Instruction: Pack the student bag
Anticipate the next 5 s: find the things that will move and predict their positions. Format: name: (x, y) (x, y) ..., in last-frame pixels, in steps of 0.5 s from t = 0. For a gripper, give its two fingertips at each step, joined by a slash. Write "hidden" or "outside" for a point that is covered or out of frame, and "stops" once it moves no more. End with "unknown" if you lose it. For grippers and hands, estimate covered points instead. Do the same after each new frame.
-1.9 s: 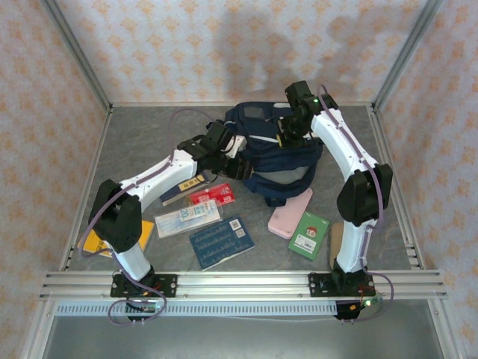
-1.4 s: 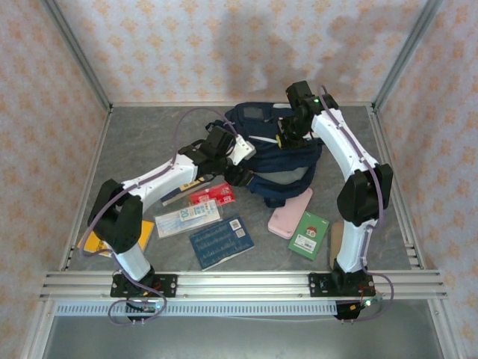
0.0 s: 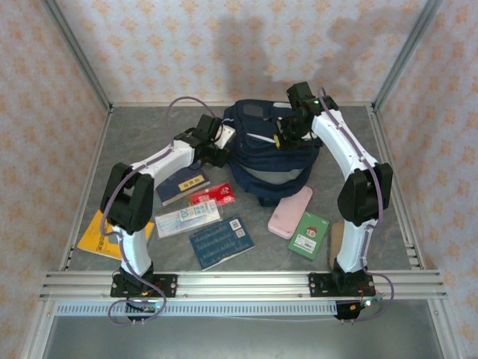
navy backpack: (272, 150) (270, 147) (266, 144) (262, 141) stops
pink pencil case: (290, 210) (290, 210) (290, 210) (290, 210) (290, 210) (290, 210) (286, 209) (282, 208) (280, 207) (277, 206) (273, 204)
robot's left gripper: (224, 156)/(224, 156) (213, 138)/(224, 139) (197, 135)/(212, 133) (220, 190)/(235, 193) (227, 199)/(242, 202) (236, 200)/(251, 203) (228, 208)/(243, 210) (226, 211)/(241, 213) (225, 212)/(240, 214) (224, 214)/(239, 216) (223, 216)/(237, 218)
robot's right gripper: (278, 143)/(278, 143) (275, 143)/(275, 143) (259, 126)/(264, 137) (297, 169)/(316, 180) (300, 201)/(324, 216) (290, 194)/(312, 209) (282, 190)/(304, 204) (280, 191)/(302, 205) (278, 192)/(299, 209) (275, 193)/(296, 209) (272, 191)/(291, 208)

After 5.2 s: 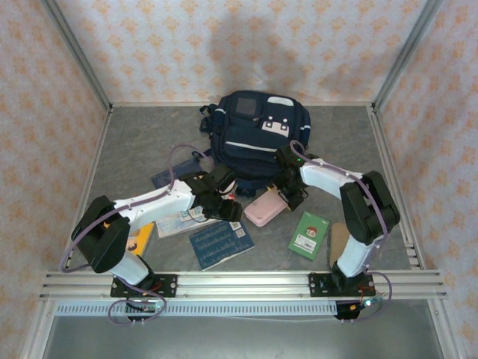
pink pencil case: (271, 203) (270, 197) (265, 192) (264, 168) (262, 143) (260, 132) (259, 137) (258, 136) (253, 139) (232, 150) (221, 159)
robot's left gripper: (223, 216)/(237, 218) (226, 209)/(242, 207) (227, 203)/(242, 195) (217, 189)/(230, 172) (227, 161)/(231, 140) (228, 152)/(229, 134) (228, 153)/(230, 131) (236, 144)/(237, 132) (236, 142)/(237, 134) (207, 156)/(209, 149) (188, 177)/(192, 170)
robot's right gripper: (274, 191)/(287, 205) (274, 182)/(283, 195) (273, 181)/(278, 190) (277, 165)/(279, 171) (275, 129)/(275, 135) (274, 129)/(273, 135) (274, 132)/(272, 138) (270, 131)/(269, 137) (271, 131)/(269, 143) (279, 129)/(293, 141) (255, 140)/(275, 140)

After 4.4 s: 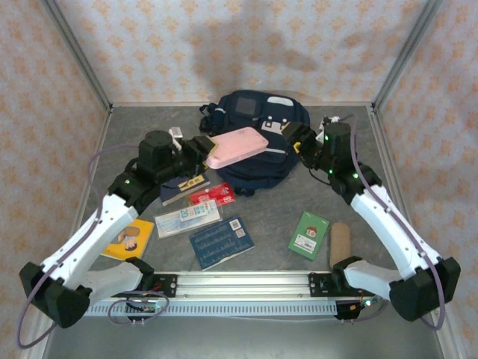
navy backpack: (260, 139) (256, 143) (253, 146) (249, 150) (250, 153) (250, 156) (250, 159) (256, 156) (262, 154) (265, 157) (260, 168)
pink pencil case: (234, 148) (223, 157) (213, 166) (202, 175) (201, 175) (199, 176) (198, 176) (196, 174) (194, 173) (200, 169) (224, 162)
red packet: (211, 197) (207, 198) (203, 199) (199, 200) (196, 201) (193, 201) stops
robot's left gripper: (215, 152)/(217, 144) (190, 174)/(194, 168) (185, 175)/(189, 169) (185, 175)/(189, 169) (185, 179)/(190, 173) (184, 177)/(189, 171) (180, 175)/(185, 170) (179, 176)/(184, 171) (177, 175)/(183, 170) (174, 171)/(180, 166) (199, 162)/(205, 158)
robot's right gripper: (284, 130)/(294, 144) (257, 138)/(278, 140) (246, 152)/(259, 153) (246, 164)/(246, 164) (276, 165)/(276, 165) (248, 163)/(257, 167) (232, 178)/(248, 166) (234, 188)/(244, 174) (246, 164)/(246, 164) (262, 146)/(262, 146) (258, 153)/(258, 153)

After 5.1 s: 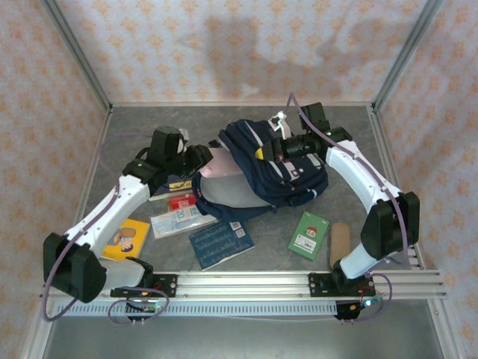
navy backpack: (259, 170) (261, 165) (263, 161) (265, 156) (284, 153) (299, 151) stops
blue book with barcode: (222, 242) (222, 242) (222, 242) (222, 242) (222, 242) (222, 242) (222, 242) (250, 235) (250, 235) (246, 229) (245, 225)
robot's left gripper: (206, 160)/(211, 156) (241, 162)/(246, 158) (252, 161)/(267, 149) (218, 171)/(235, 162) (196, 199)/(215, 192) (191, 226)/(210, 222) (199, 241)/(214, 240) (227, 233)/(240, 232) (228, 217)/(245, 217) (231, 215)/(247, 217) (228, 224)/(244, 223)
robot's right gripper: (258, 154)/(258, 154) (256, 144)/(256, 144) (258, 137)/(258, 137) (267, 139)/(267, 139) (275, 136)/(287, 133) (256, 180)/(256, 179) (275, 217)/(275, 217) (269, 239)/(269, 239) (275, 254)/(276, 254) (273, 233)/(273, 233) (270, 213)/(274, 213)

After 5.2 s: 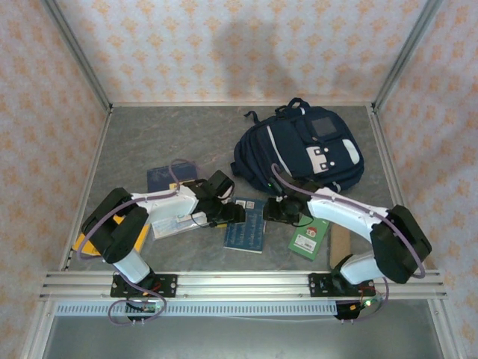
blue book with barcode: (246, 225) (246, 224) (248, 224) (250, 223) (253, 222) (252, 221) (248, 211) (243, 193) (243, 191) (250, 189) (262, 164)
robot's left gripper: (227, 223)/(242, 221) (231, 219)/(244, 216) (231, 219)/(242, 216) (233, 219)/(239, 216) (240, 213)/(246, 210) (245, 220)/(251, 218) (243, 214)/(245, 214) (235, 194)/(236, 194) (237, 194)/(238, 194) (241, 190)/(242, 190) (230, 177)/(240, 171)
robot's right gripper: (267, 216)/(277, 218) (263, 226)/(267, 227) (264, 226)/(267, 227) (266, 226)/(268, 227) (266, 226)/(268, 227) (264, 226)/(267, 227) (261, 217)/(279, 221) (261, 193)/(276, 197) (249, 178)/(251, 183) (261, 181)/(261, 182) (276, 160)/(277, 161)

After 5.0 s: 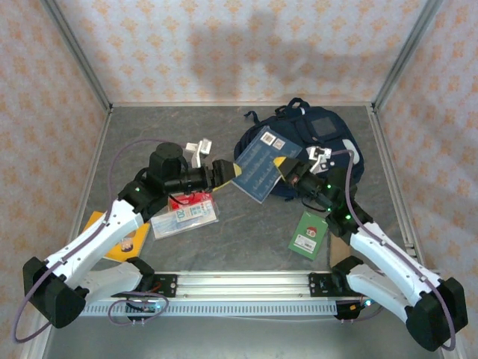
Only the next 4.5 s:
navy backpack: (299, 151) (299, 151) (299, 151) (299, 151) (299, 151) (299, 151) (299, 151) (299, 151) (293, 160) (290, 165)
blue book with barcode: (262, 164) (265, 151) (268, 138) (270, 128) (268, 134) (228, 150) (215, 173) (211, 179) (210, 176) (230, 165)
robot's left gripper: (231, 178)/(240, 171) (233, 152)/(238, 140) (246, 144)/(249, 134) (252, 136)/(253, 133) (254, 135)/(254, 134) (217, 154)/(218, 153) (207, 174)/(208, 173) (204, 180)/(206, 179) (201, 180)/(202, 179) (218, 164)/(220, 163)
robot's right gripper: (276, 160)/(276, 161) (285, 126)/(284, 127) (281, 126)/(280, 127) (284, 128)/(284, 130) (284, 130)/(283, 131) (279, 146)/(296, 154) (263, 153)/(288, 150) (264, 152)/(273, 150) (274, 153)/(274, 153) (284, 149)/(284, 149)

